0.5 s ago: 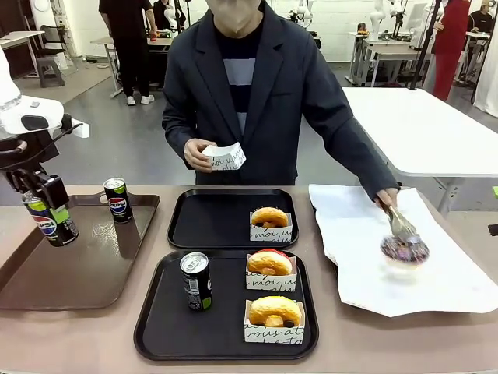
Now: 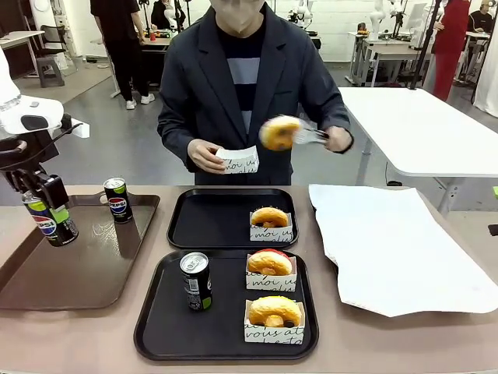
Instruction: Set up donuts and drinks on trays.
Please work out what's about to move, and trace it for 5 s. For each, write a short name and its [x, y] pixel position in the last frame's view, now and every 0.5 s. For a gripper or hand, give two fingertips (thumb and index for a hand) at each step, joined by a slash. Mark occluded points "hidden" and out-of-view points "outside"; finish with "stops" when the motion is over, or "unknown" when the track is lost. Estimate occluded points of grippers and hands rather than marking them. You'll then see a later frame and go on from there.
chocolate sprinkled donut: [281, 133] [266, 149] [250, 164] [252, 180] [266, 197] stops
white printed paper box: [237, 161] [241, 169] [246, 177] [256, 189] [268, 203] stops
metal tongs: [309, 135] [316, 129] [324, 124] [329, 120] [331, 118] [310, 115] [297, 111] [296, 116] [305, 120] [308, 125] [310, 127]
black and green Pepsi can: [51, 219] [64, 209] [76, 199] [109, 186] [156, 170] [184, 185] [198, 204] stops
hand on the left: [223, 149]/[225, 162] [226, 156]/[229, 169] [228, 164]/[234, 176] [235, 174]/[238, 187] [245, 186]/[243, 199] outside outside outside outside outside outside
hand on the right: [324, 133]/[324, 141] [318, 135]/[322, 140] [311, 136]/[319, 139] [310, 135]/[319, 138] [311, 133]/[321, 136] [293, 133]/[301, 136] [282, 132]/[289, 136] [281, 135]/[287, 139] [289, 137]/[296, 141] [293, 139]/[301, 143] [296, 140]/[303, 144]
robot's left gripper: [62, 219]/[45, 210] [62, 219]/[45, 210] [70, 212]/[54, 203] [123, 182]/[107, 174] [166, 172]/[151, 165] [194, 188]/[179, 181] [206, 207]/[192, 199] [211, 207]/[192, 196] [199, 185]/[174, 172] [168, 194]/[141, 183] [170, 194]/[142, 183]

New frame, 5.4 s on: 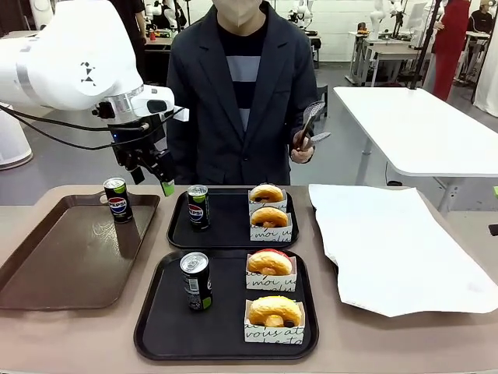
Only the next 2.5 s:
robot's left gripper: [169, 193]/[142, 183] [109, 189]/[85, 198] [25, 175]/[17, 206] outside outside outside

